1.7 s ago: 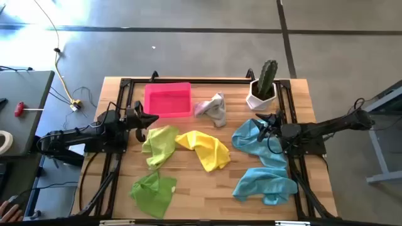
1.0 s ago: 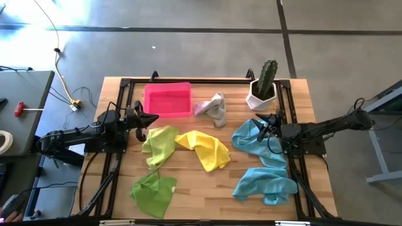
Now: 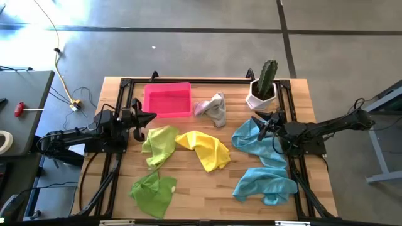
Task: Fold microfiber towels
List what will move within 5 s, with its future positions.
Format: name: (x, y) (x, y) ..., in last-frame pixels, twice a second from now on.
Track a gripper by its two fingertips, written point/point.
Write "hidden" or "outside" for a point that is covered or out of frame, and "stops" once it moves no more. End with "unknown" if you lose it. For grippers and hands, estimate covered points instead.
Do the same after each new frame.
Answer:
light green microfiber towel: (160, 145) (160, 145) (160, 145) (160, 145) (160, 145) (160, 145) (160, 145) (151, 151) (143, 156) stops
blue microfiber towel: (259, 143) (259, 143) (259, 143) (259, 143) (259, 143) (259, 143) (259, 143) (261, 142) (264, 141) (265, 140) (266, 139)
robot's left gripper: (157, 114)/(157, 115) (154, 109)/(155, 113) (157, 105)/(157, 109) (171, 114)/(171, 119) (178, 135)/(177, 139) (178, 153)/(177, 158) (165, 147)/(166, 151) (156, 154)/(157, 158) (145, 160)/(146, 164) (150, 155)/(151, 159) (169, 159)/(168, 163)
robot's right gripper: (251, 116)/(254, 112) (252, 115)/(255, 110) (256, 113)/(258, 107) (243, 116)/(246, 110) (229, 125)/(231, 120) (225, 140)/(226, 135) (228, 142)/(229, 137) (240, 146)/(242, 141) (258, 146)/(261, 142) (262, 137)/(265, 133) (237, 158)/(239, 152)

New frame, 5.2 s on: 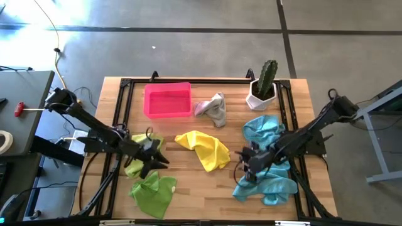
yellow microfiber towel: (206, 149) (206, 149) (206, 149) (206, 149) (206, 148) (205, 148) (205, 148) (204, 148) (203, 148) (200, 145) (196, 141)
green microfiber towel: (153, 194) (153, 194) (136, 191) stops
blue microfiber towel: (265, 185) (265, 185) (276, 184) stops
robot's left gripper: (169, 166)/(168, 170) (162, 194)/(160, 199) (134, 189)/(134, 191) (150, 185)/(150, 187) (169, 185)/(168, 188) (175, 183)/(174, 185) (177, 180)/(176, 182) (179, 176)/(179, 178) (182, 172)/(182, 175) (191, 163)/(192, 168) (200, 164)/(201, 171)
robot's right gripper: (238, 170)/(239, 164) (251, 179)/(253, 174) (263, 171)/(265, 166) (236, 162)/(238, 156) (227, 165)/(229, 159) (227, 162)/(228, 157) (225, 160)/(227, 155) (225, 156)/(225, 156) (216, 164)/(216, 164) (209, 154)/(209, 154) (202, 134)/(202, 134)

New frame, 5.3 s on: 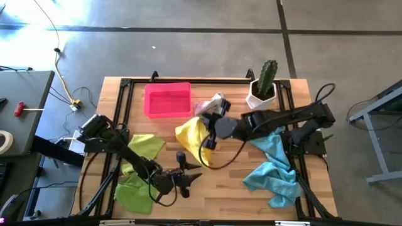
yellow microfiber towel: (195, 138) (199, 119) (194, 114) (196, 116) (197, 117) (196, 116) (196, 115) (197, 119) (198, 131) (199, 145) (201, 151)
robot's left gripper: (202, 168)/(202, 174) (196, 150)/(199, 156) (194, 130)/(200, 134) (193, 126)/(199, 130) (192, 128)/(198, 131) (192, 120)/(198, 123) (191, 124)/(196, 127) (193, 130)/(193, 130) (191, 145)/(191, 145) (183, 152)/(183, 152) (181, 160)/(181, 160)
robot's right gripper: (200, 118)/(200, 118) (198, 98)/(198, 98) (195, 97)/(195, 97) (198, 100)/(198, 100) (198, 99)/(198, 99) (197, 99)/(197, 99) (197, 98)/(197, 98) (200, 100)/(200, 100) (213, 132)/(213, 132) (219, 139)/(219, 139) (215, 155)/(215, 155)

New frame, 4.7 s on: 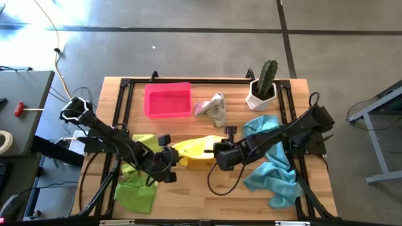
yellow microfiber towel: (200, 151) (202, 151) (204, 151) (205, 151) (205, 151) (205, 151) (204, 151) (201, 150) (203, 144) (202, 119) (204, 153)
robot's left gripper: (183, 157)/(183, 157) (182, 158)/(182, 158) (184, 151)/(184, 151) (184, 150)/(184, 150) (184, 150)/(184, 150) (184, 151)/(184, 151) (183, 152)/(183, 152) (179, 145)/(179, 145) (173, 133)/(173, 133) (174, 123)/(174, 123) (179, 171)/(179, 171)
robot's right gripper: (218, 146)/(218, 146) (216, 156)/(216, 155) (220, 166)/(222, 158) (218, 170)/(220, 162) (217, 165)/(220, 158) (220, 160)/(222, 158) (224, 159)/(224, 159) (229, 148)/(229, 148) (233, 126)/(233, 126) (237, 113)/(237, 113) (240, 166)/(240, 166)

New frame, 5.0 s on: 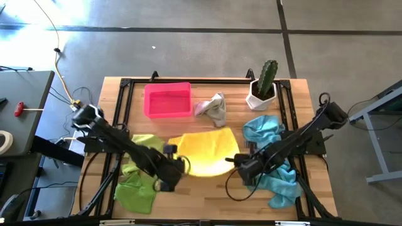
yellow microfiber towel: (204, 153) (205, 164) (206, 160) (206, 157) (206, 156) (206, 155) (205, 153) stops
robot's left gripper: (179, 171)/(179, 171) (182, 196)/(182, 196) (175, 173)/(175, 173) (175, 161)/(175, 161) (173, 151)/(173, 151) (173, 151)/(173, 151) (172, 147)/(172, 147) (173, 143)/(173, 144) (164, 136)/(164, 142) (172, 145)/(170, 151) (169, 146)/(168, 152)
robot's right gripper: (240, 166)/(240, 166) (243, 183)/(243, 183) (239, 161)/(239, 161) (234, 144)/(234, 143) (232, 141)/(232, 141) (232, 142)/(232, 142) (235, 140)/(235, 140) (232, 138)/(232, 138) (236, 138)/(237, 133) (240, 144)/(242, 139) (238, 156)/(242, 152)

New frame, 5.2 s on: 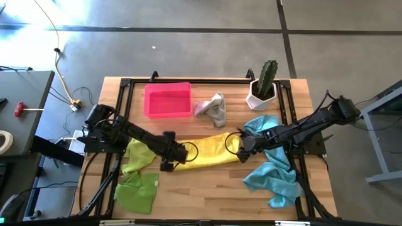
yellow microfiber towel: (205, 151) (207, 153) (207, 154) (209, 154) (217, 152) (212, 155) (208, 157) (205, 158) stops
robot's left gripper: (170, 151)/(169, 157) (171, 155)/(170, 161) (172, 154)/(172, 161) (173, 154)/(174, 160) (175, 152)/(175, 159) (172, 158)/(172, 165) (169, 164)/(169, 171) (169, 163)/(169, 170) (169, 163)/(169, 170) (168, 162)/(169, 169) (177, 165)/(177, 172)
robot's right gripper: (237, 154)/(241, 150) (234, 153)/(238, 150) (235, 152)/(236, 151) (241, 150)/(241, 150) (250, 139)/(250, 139) (235, 148)/(235, 148) (214, 150)/(214, 150) (203, 154)/(203, 154) (197, 159)/(197, 159) (196, 164)/(198, 159) (213, 165)/(212, 157)

